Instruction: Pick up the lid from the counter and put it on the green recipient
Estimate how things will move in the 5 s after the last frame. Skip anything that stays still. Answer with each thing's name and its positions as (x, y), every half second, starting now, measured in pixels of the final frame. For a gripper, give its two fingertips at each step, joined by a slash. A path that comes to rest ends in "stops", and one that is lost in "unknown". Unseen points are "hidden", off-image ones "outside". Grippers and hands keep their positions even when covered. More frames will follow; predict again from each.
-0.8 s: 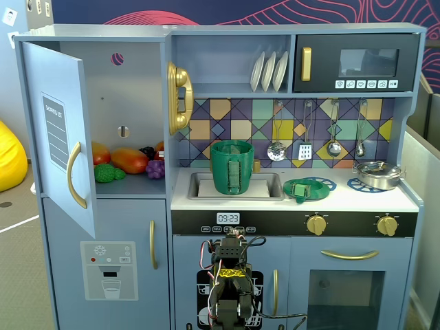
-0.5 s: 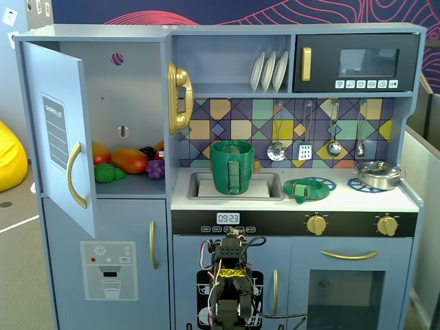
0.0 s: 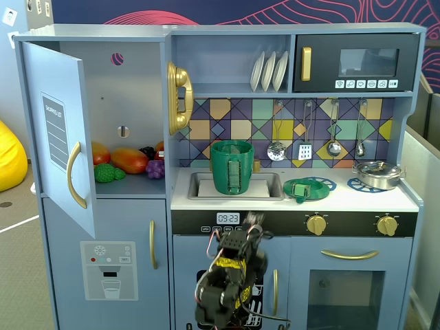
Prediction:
green lid: (307, 190) (307, 190) (307, 190) (307, 190) (307, 190) (303, 187) (286, 158) (266, 122) (234, 127) (232, 137) (233, 146)
black robot gripper: (255, 244)/(261, 246) (286, 202)/(298, 204) (290, 198)/(302, 200) (293, 194)/(306, 195) (297, 190)/(311, 191) (294, 187)/(306, 188) (279, 160)/(291, 162) (261, 128)/(273, 129) (228, 131)/(240, 131) (227, 138)/(239, 138) (228, 146)/(239, 146)

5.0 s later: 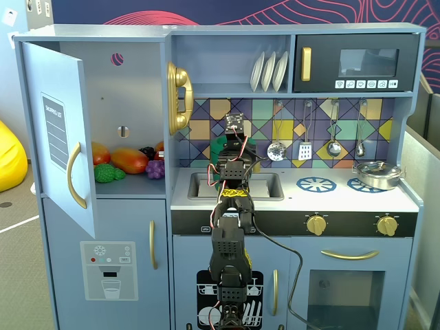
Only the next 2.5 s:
black robot gripper: (228, 146)/(239, 146) (227, 147)/(241, 147) (226, 147)/(241, 147) (225, 147)/(241, 147) (226, 177)/(239, 177) (229, 223)/(236, 223)

